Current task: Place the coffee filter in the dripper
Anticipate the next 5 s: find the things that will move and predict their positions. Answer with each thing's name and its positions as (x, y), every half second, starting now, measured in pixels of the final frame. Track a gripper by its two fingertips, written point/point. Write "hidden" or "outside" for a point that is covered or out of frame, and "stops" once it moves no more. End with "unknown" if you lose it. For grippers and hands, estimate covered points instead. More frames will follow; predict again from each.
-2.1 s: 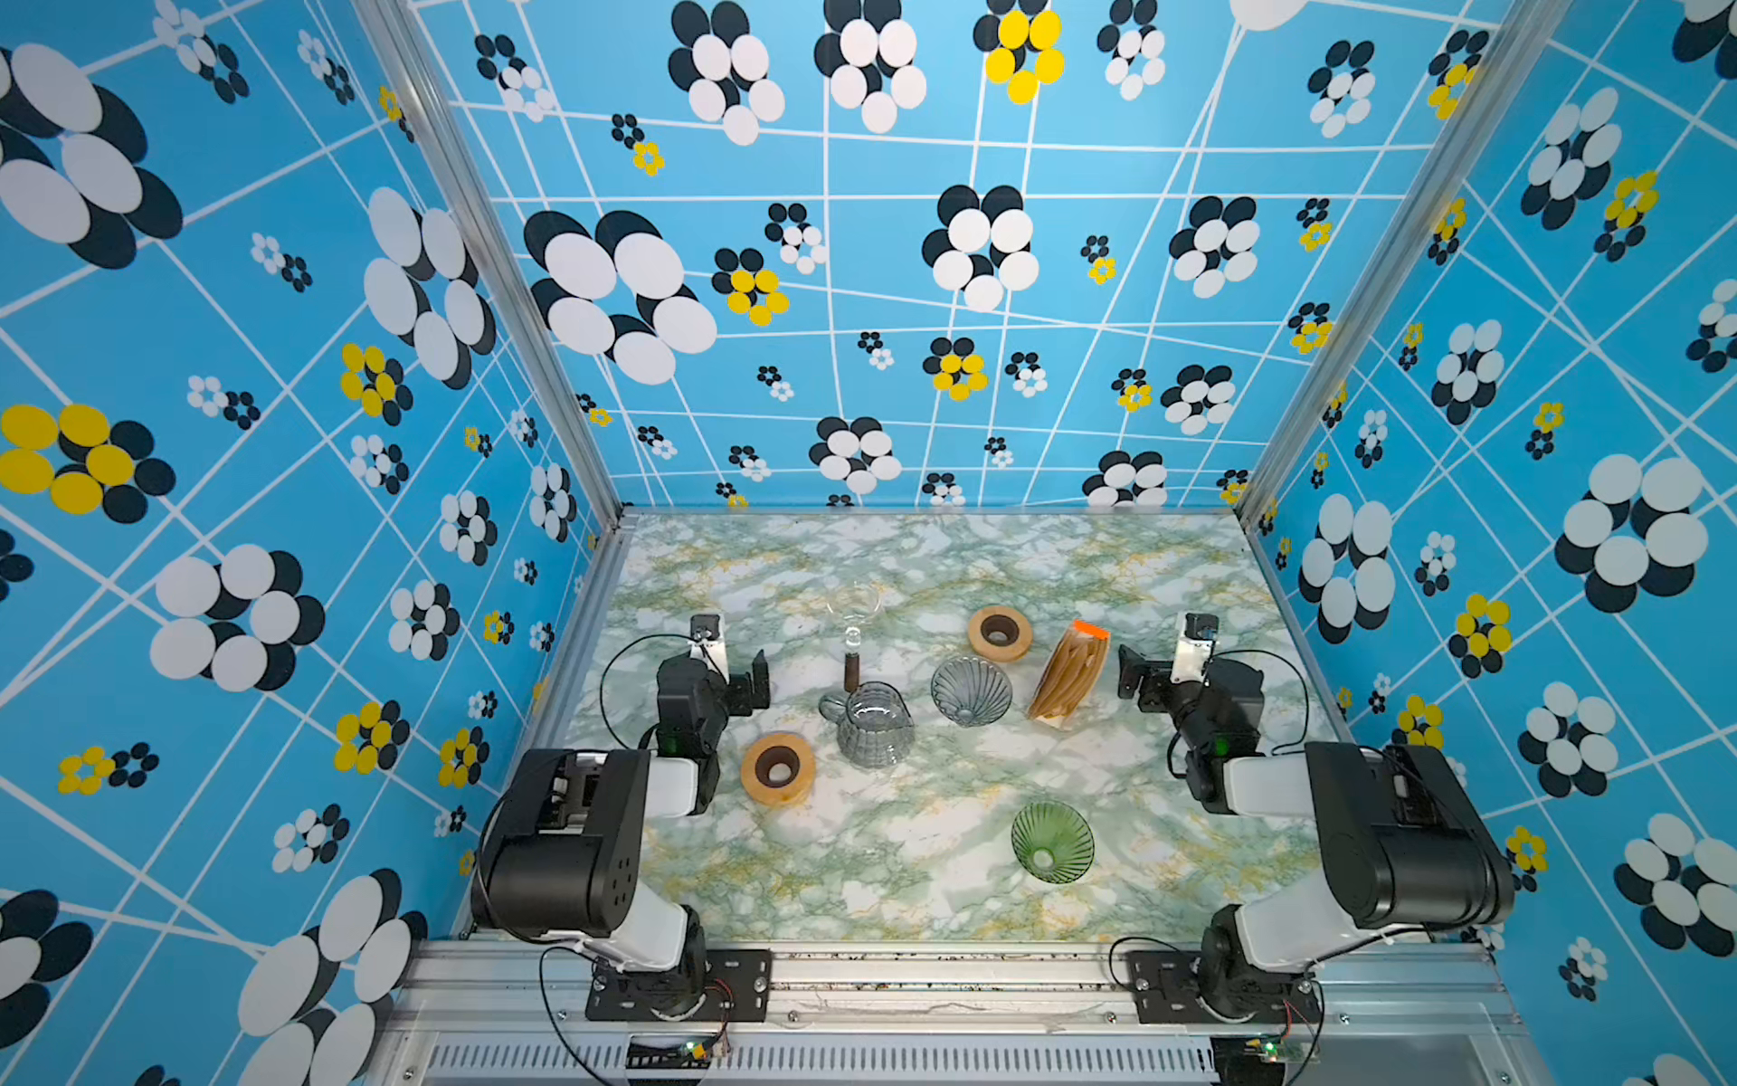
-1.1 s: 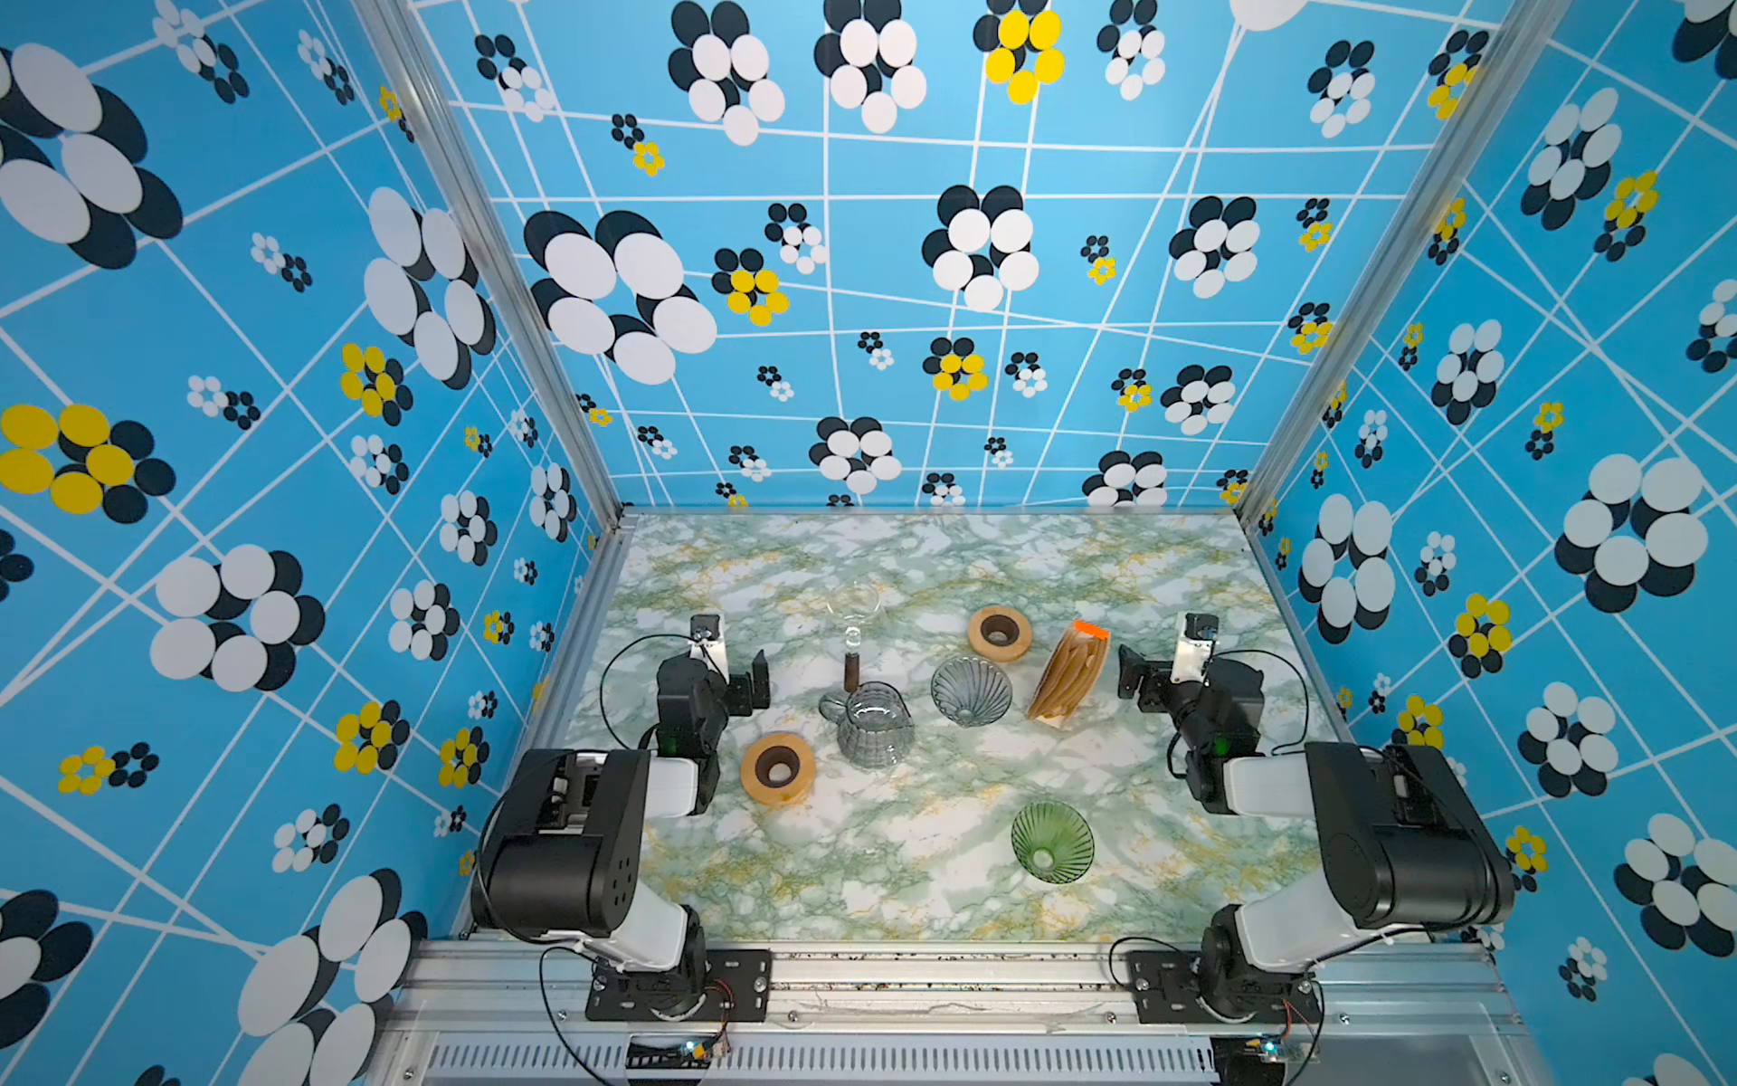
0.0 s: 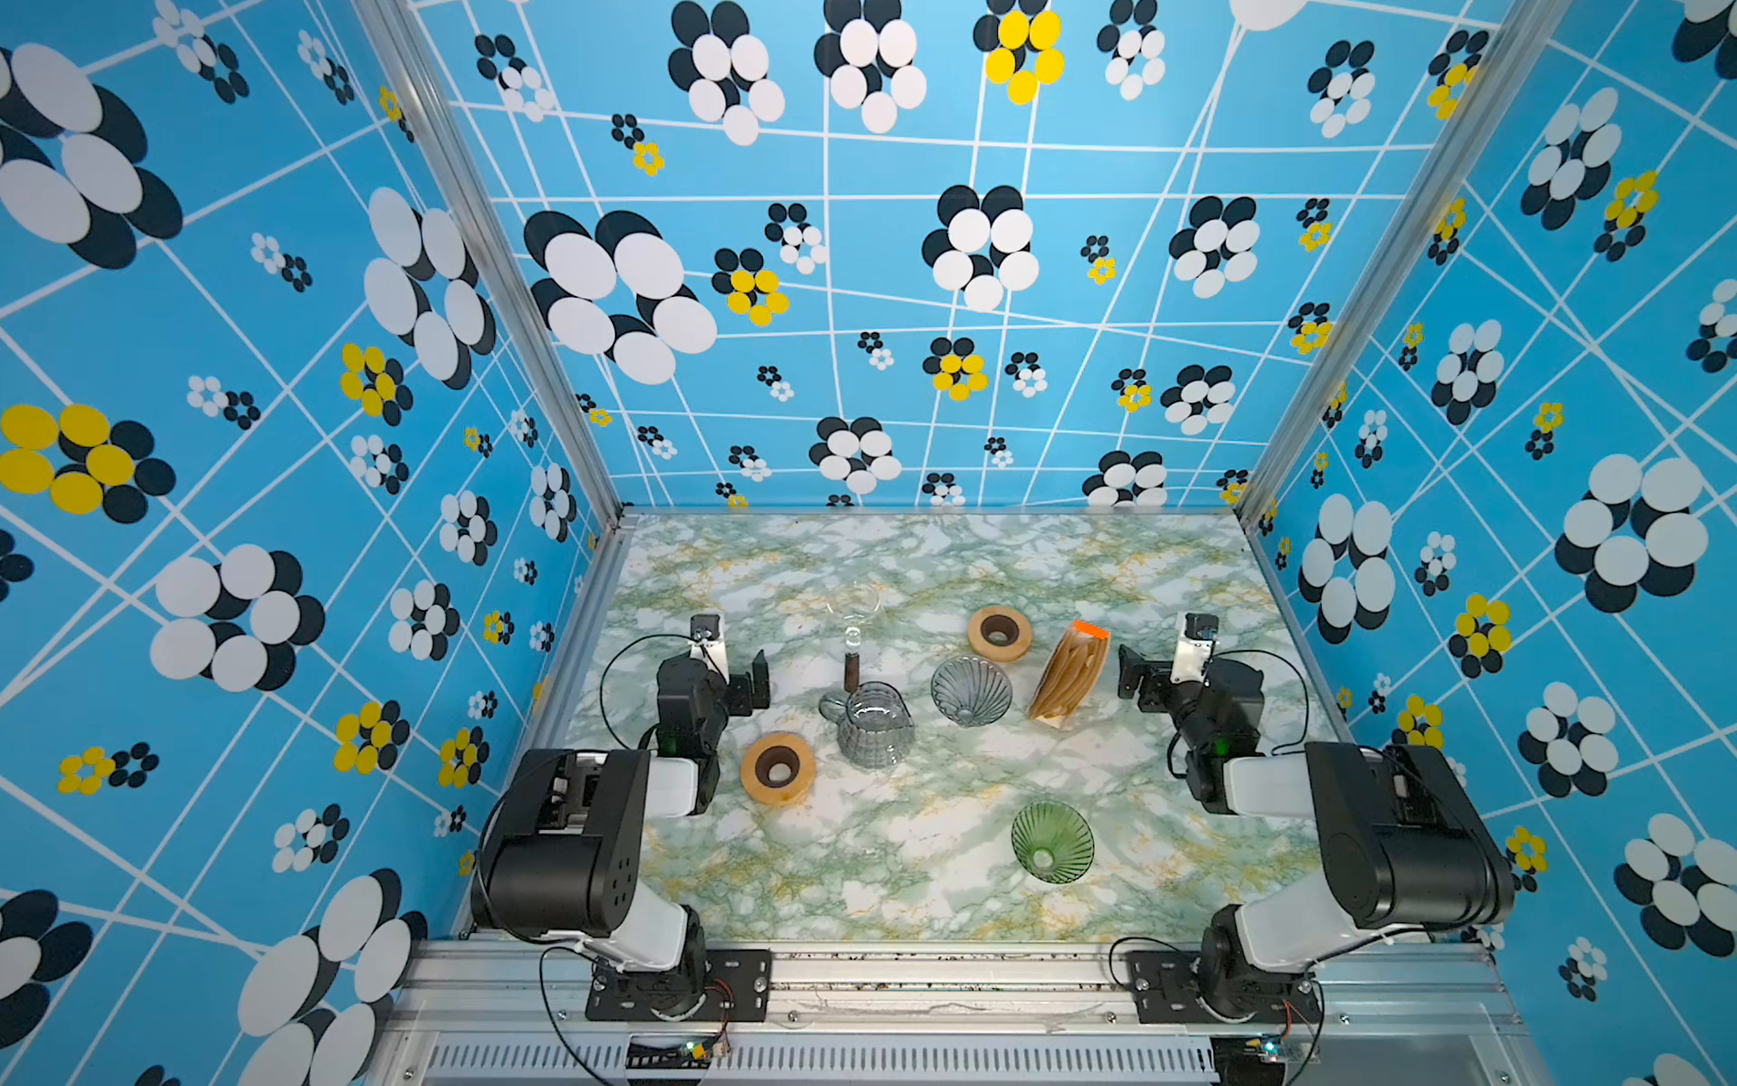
robot's left gripper: (698, 652)/(762, 655) (696, 649)/(761, 651) (698, 649)/(763, 651) (697, 617)/(770, 613) (793, 621)/(860, 625) (802, 661)/(867, 667) (810, 679)/(870, 682) (824, 689)/(881, 694) (835, 681)/(888, 687) (840, 692)/(893, 702) (828, 697)/(888, 712)
robot's right gripper: (1122, 648)/(1185, 650) (1128, 650)/(1191, 654) (1128, 649)/(1192, 653) (1151, 613)/(1218, 622) (1142, 646)/(1202, 670) (1100, 679)/(1158, 699) (1082, 695)/(1136, 711) stops

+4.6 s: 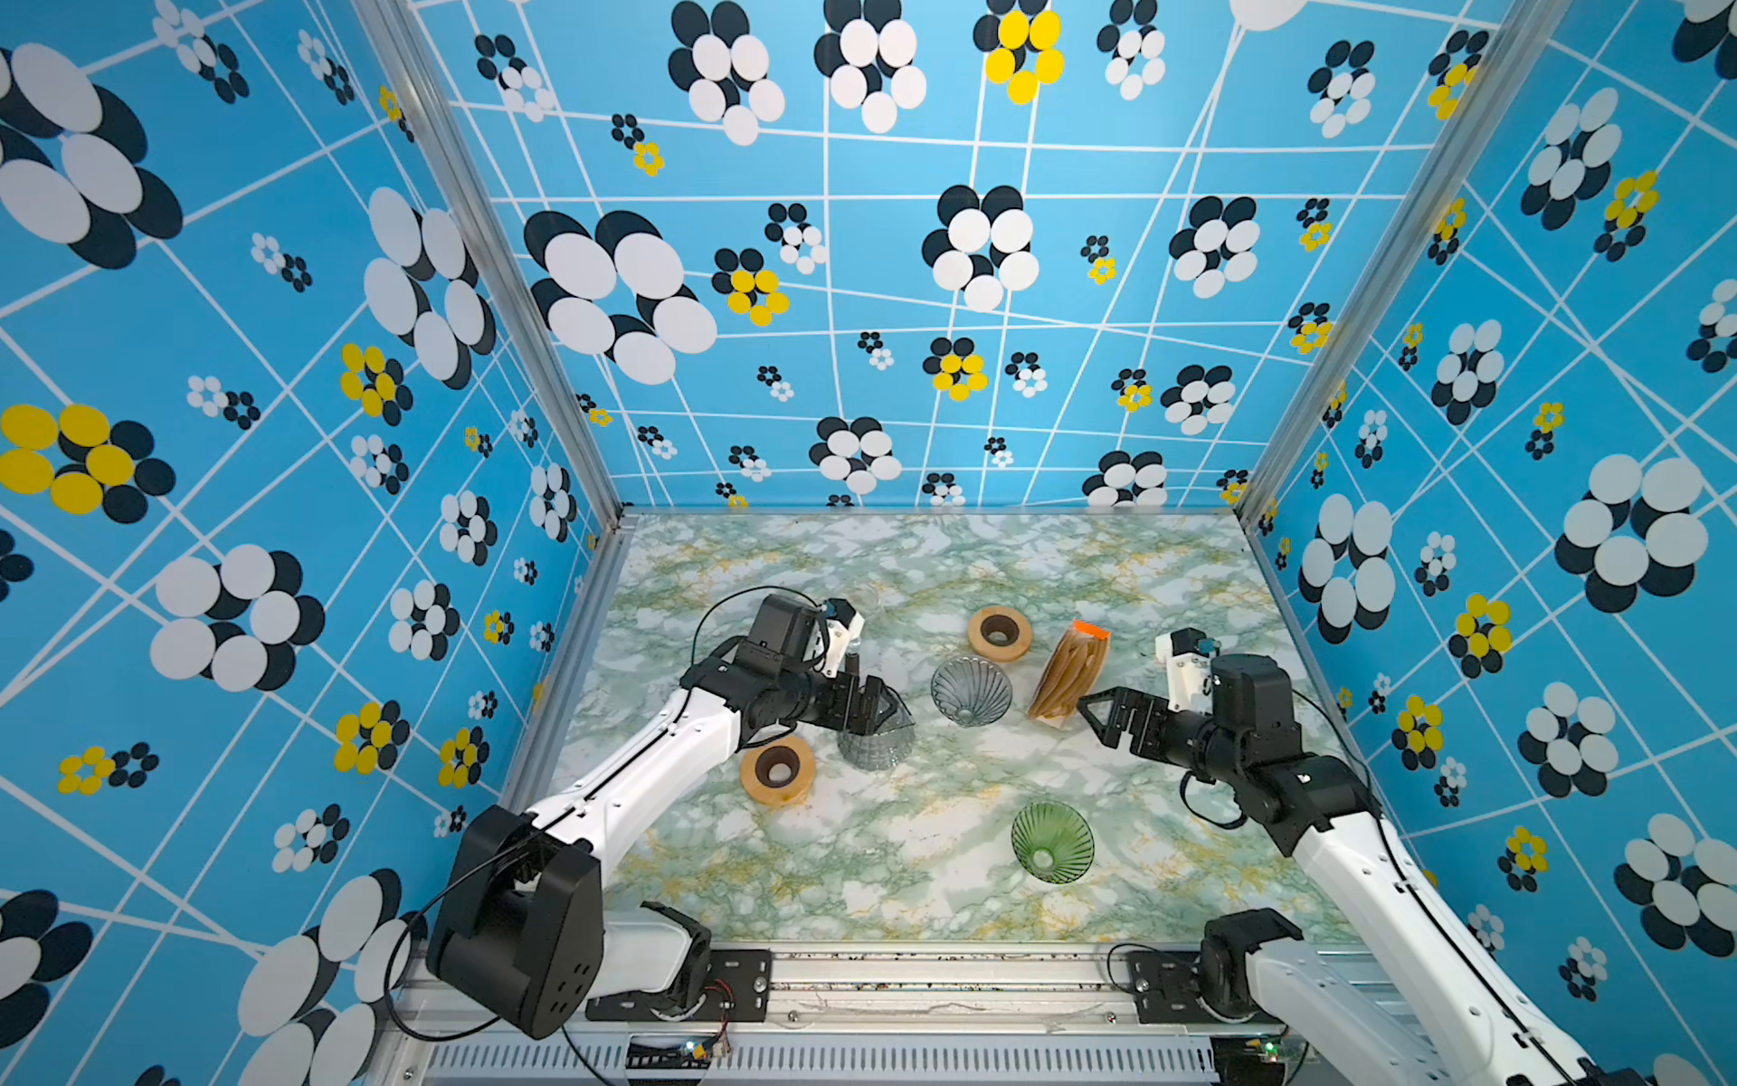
robot's left gripper: (842, 696)/(896, 707) (830, 697)/(889, 713) (841, 686)/(898, 702) (840, 695)/(896, 711) (843, 713)/(899, 730) (828, 706)/(889, 727) (833, 707)/(893, 724) (841, 717)/(895, 734) (831, 740)/(885, 758) (825, 755)/(861, 767) (837, 757)/(857, 765)

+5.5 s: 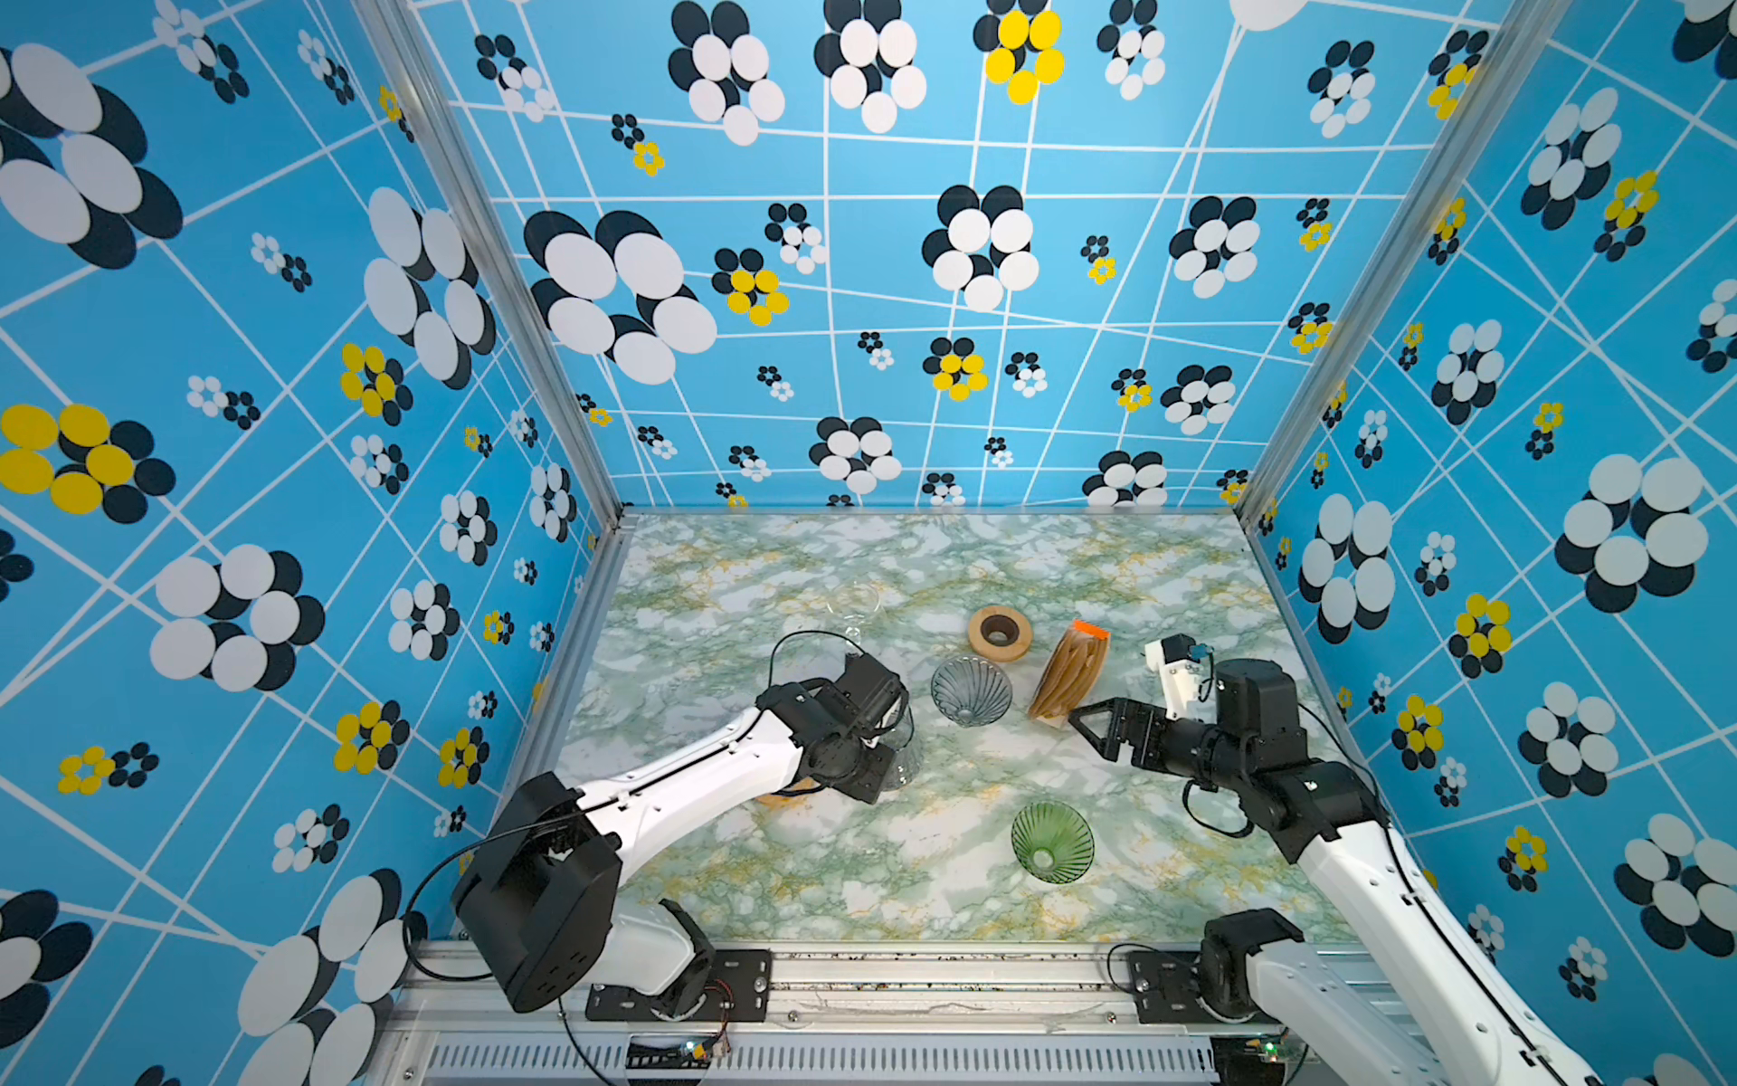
gray glass carafe: (879, 752) (902, 763) (924, 773) (941, 782) stops
robot's left gripper: (860, 772)/(871, 777) (891, 804)/(903, 811) (914, 809)/(927, 817) (913, 804)/(938, 819) (904, 779)/(944, 801) (817, 746)/(861, 747) (728, 808)/(765, 780) (734, 799)/(763, 766) (749, 790)/(773, 758) (761, 774)/(776, 751) (760, 773)/(774, 752)
robot's right gripper: (1071, 716)/(1119, 728) (1072, 716)/(1119, 728) (1078, 744)/(1117, 755) (1068, 792)/(1098, 796) (1068, 795)/(1096, 800) (1060, 785)/(1090, 790) (1050, 771)/(1087, 773) (1048, 758)/(1086, 759) stops

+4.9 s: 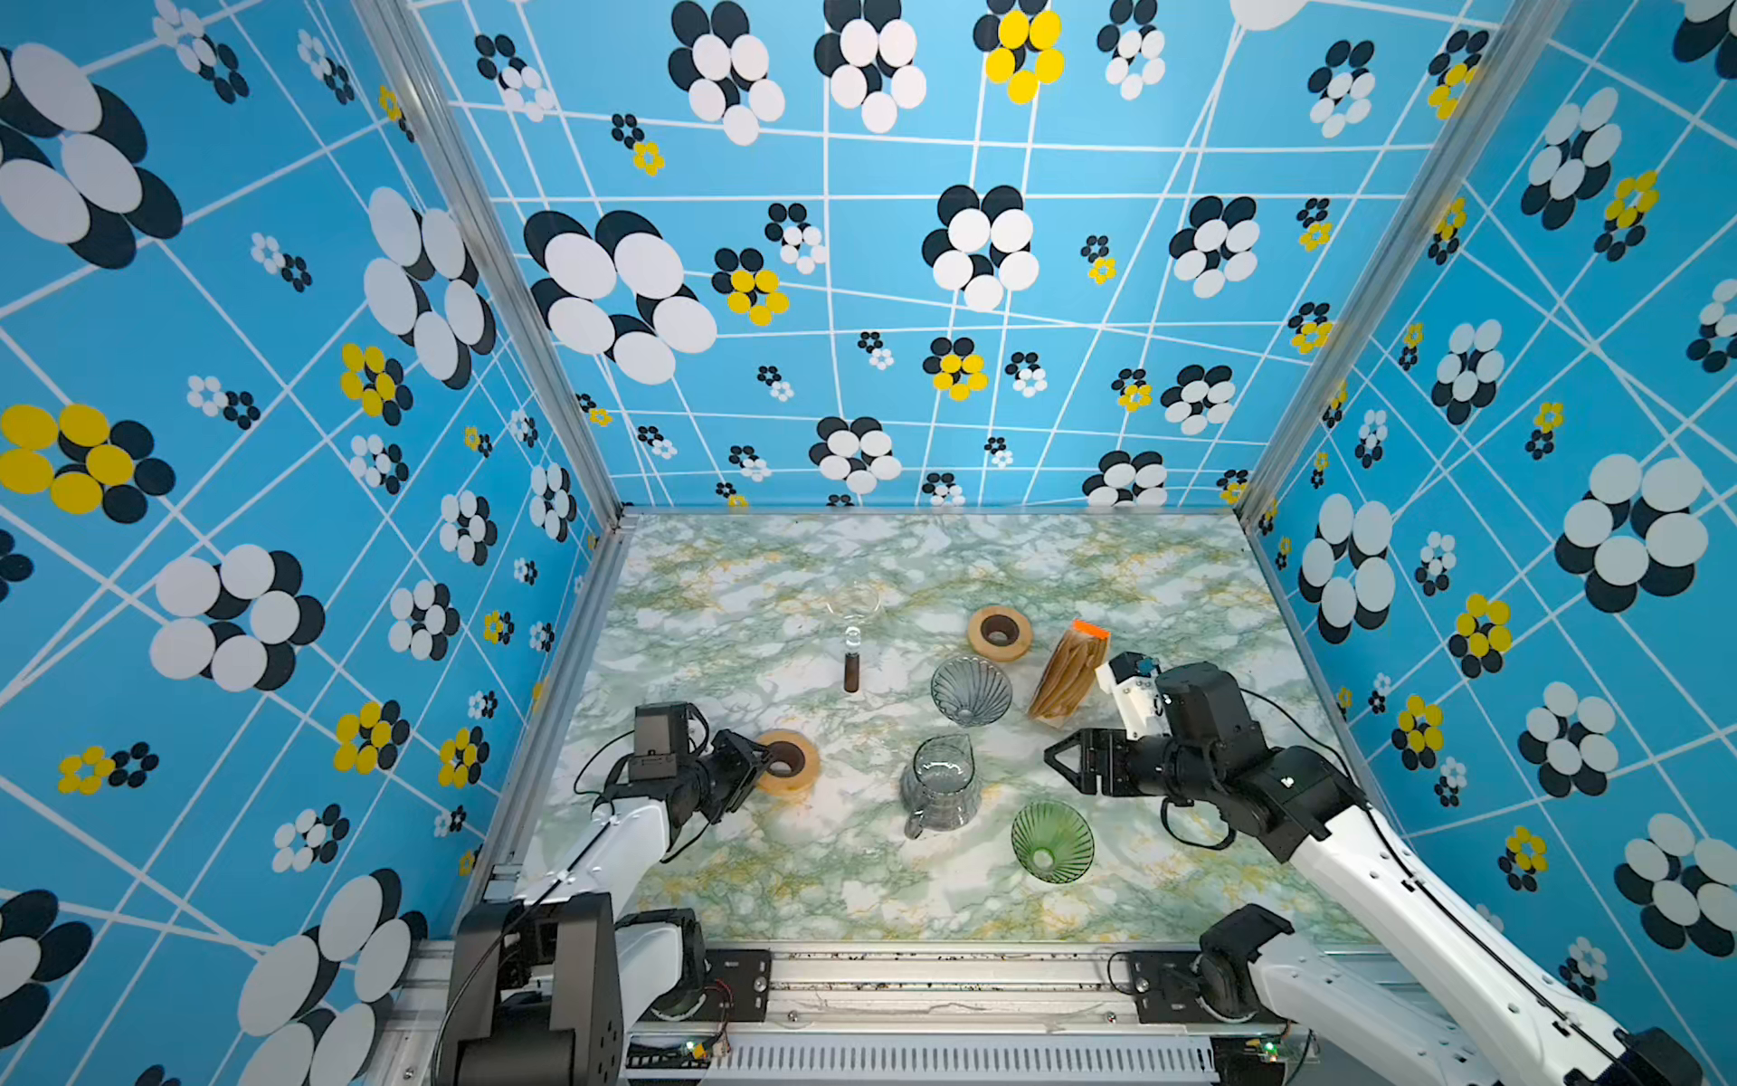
wooden ring holder: (784, 763) (787, 760) (790, 757) (793, 752) (797, 747) (813, 729) (858, 730) (903, 739) (937, 748) stops
robot's left gripper: (762, 772)/(774, 753) (757, 763)/(768, 747) (763, 763)/(773, 747) (765, 758)/(773, 746) (772, 745)/(777, 737) (785, 724)/(789, 718) (830, 718)/(833, 713) (889, 730)/(893, 726) (919, 732)/(923, 727) stops
robot's right gripper: (1047, 756)/(1088, 757) (1047, 756)/(1088, 757) (1040, 757)/(1087, 757) (1018, 759)/(1052, 753) (1014, 757)/(1045, 749) (1016, 755)/(1047, 747) (1025, 756)/(1052, 741) (1038, 756)/(1068, 737) stops

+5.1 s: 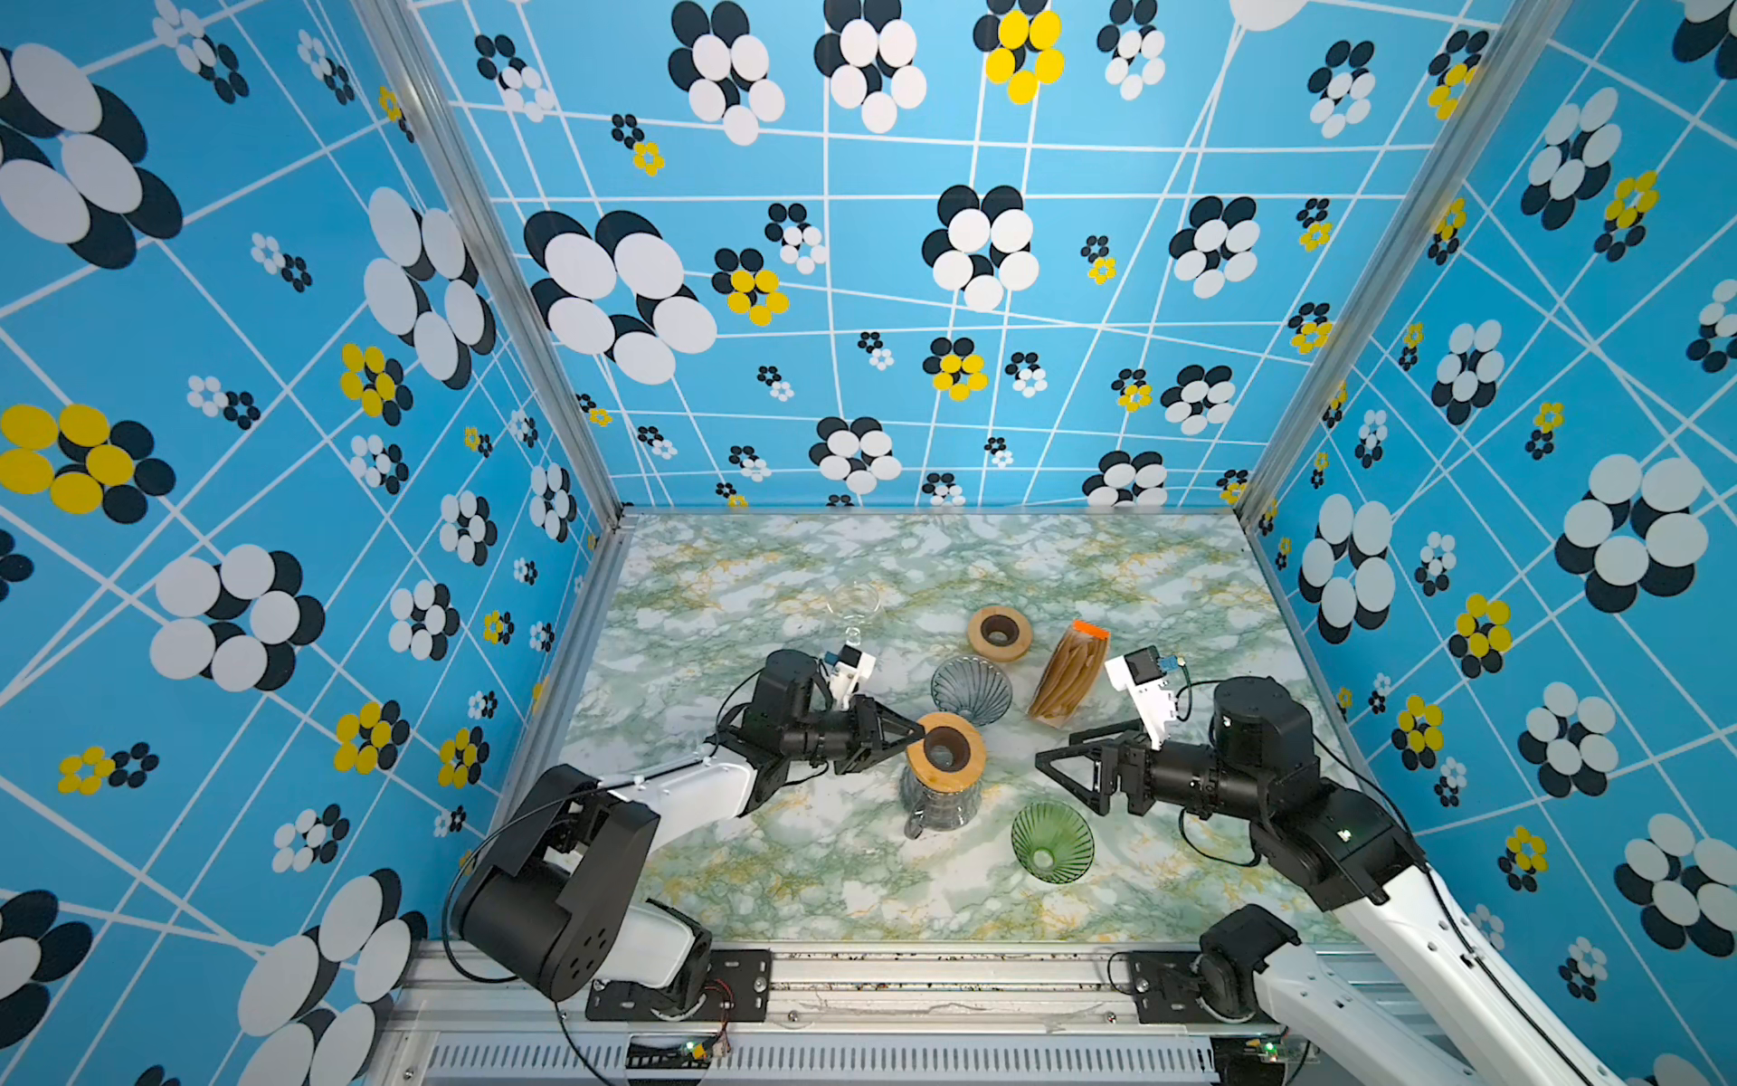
robot's left gripper: (919, 738)/(924, 733) (910, 749)/(919, 742) (901, 753)/(916, 744) (877, 771)/(906, 769) (887, 815)/(925, 834) (894, 812)/(932, 839) (904, 812)/(929, 831) (921, 812)/(936, 823) stops
robot's right gripper: (1037, 760)/(1070, 742) (1036, 764)/(1069, 748) (1036, 761)/(1072, 746) (1057, 772)/(1105, 769) (1070, 796)/(1116, 803) (1067, 804)/(1117, 812) (1067, 792)/(1116, 798) (1065, 791)/(1113, 799) (1071, 818)/(1106, 830) (1069, 835)/(1091, 843) (1066, 834)/(1082, 841)

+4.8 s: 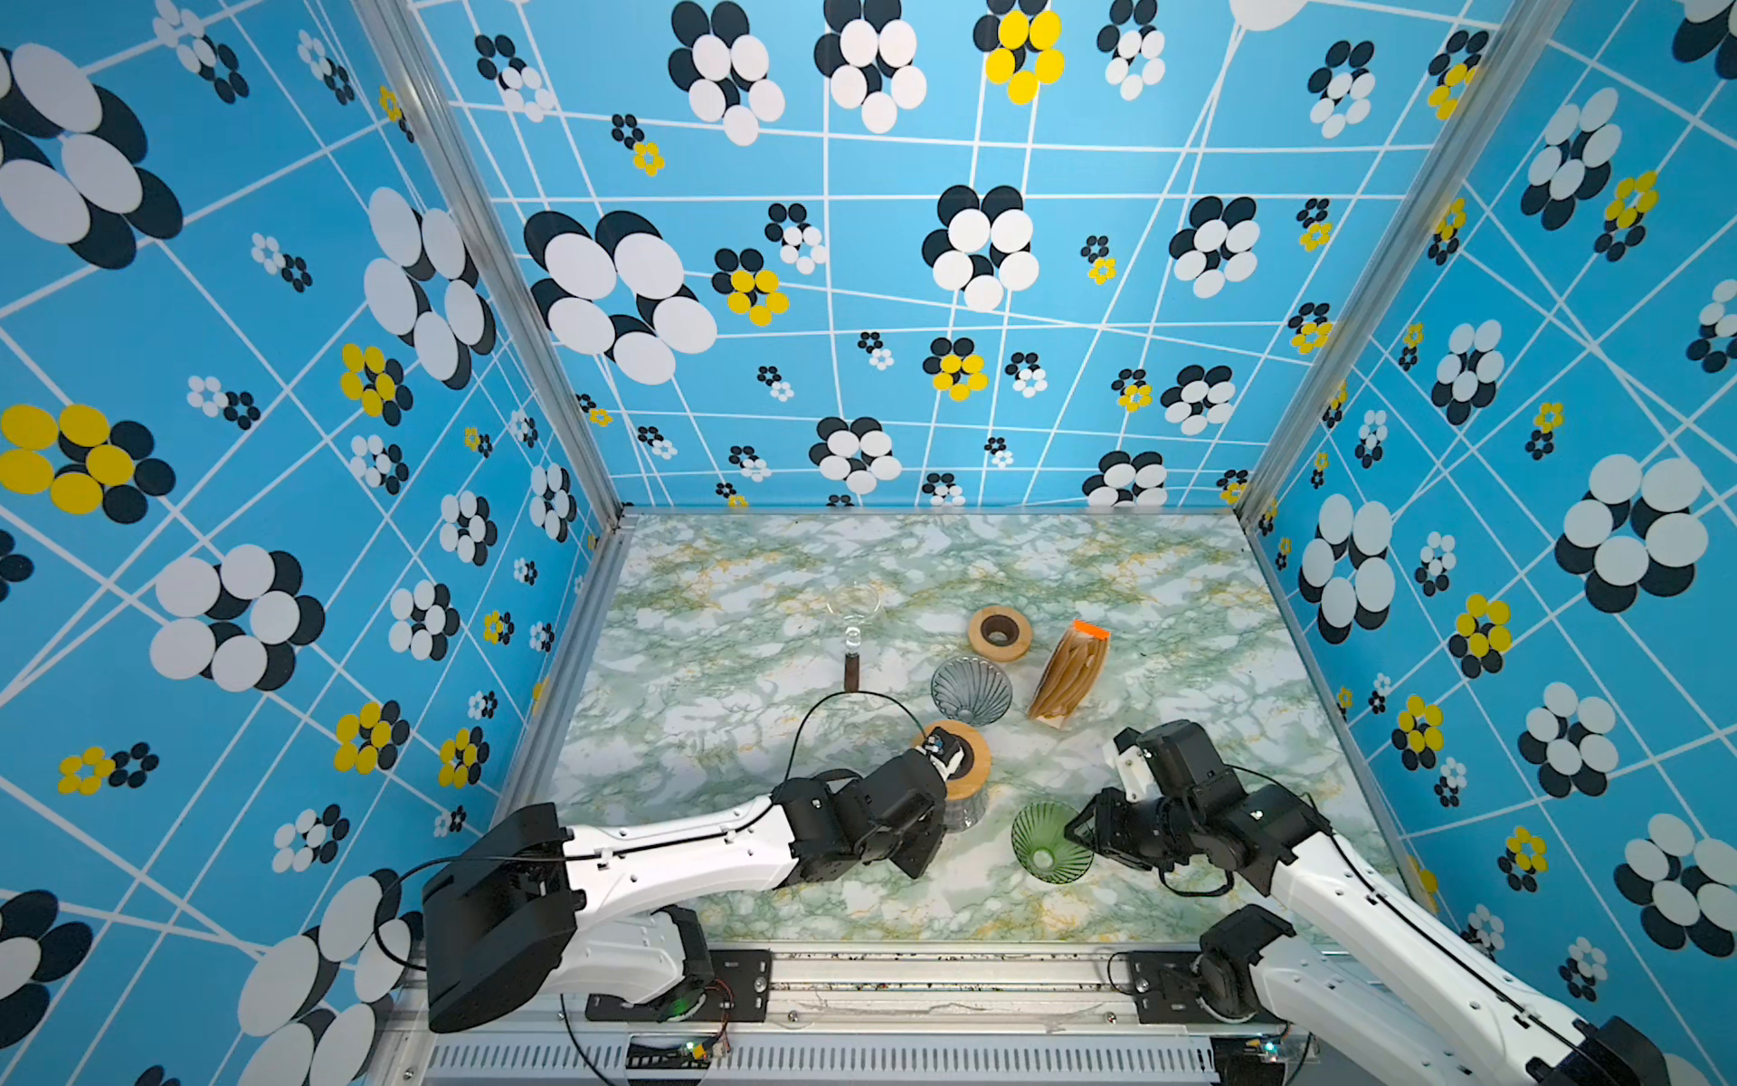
gray glass carafe: (944, 785) (944, 785) (944, 785) (946, 785) (955, 785) (994, 796) (1019, 807) stops
wooden ring holder: (950, 760) (950, 760) (950, 760) (952, 760) (961, 761) (999, 769) (1024, 780) stops
green ribbed glass dripper: (1053, 842) (1053, 842) (1056, 842) (1067, 820) (1101, 788) (1136, 794) (1145, 798) (1145, 797) (1137, 783) (1088, 752) (1064, 747)
robot's left gripper: (925, 813)/(940, 825) (926, 813)/(941, 825) (926, 813)/(941, 825) (926, 815)/(941, 827) (938, 814)/(952, 826) (969, 818)/(982, 832) (1001, 832)/(1014, 847) (985, 809)/(1029, 857) (965, 725)/(1024, 776) (933, 653)/(980, 690) (949, 676)/(990, 715)
robot's right gripper: (1066, 833)/(1084, 840) (1067, 836)/(1081, 842) (1068, 839)/(1077, 843) (1075, 834)/(1079, 835) (1118, 791)/(1121, 792) (1160, 795)/(1163, 796) (1170, 801)/(1173, 802) (1169, 801)/(1173, 802) (1161, 785)/(1165, 787) (1107, 752)/(1110, 753) (1075, 744)/(1078, 745)

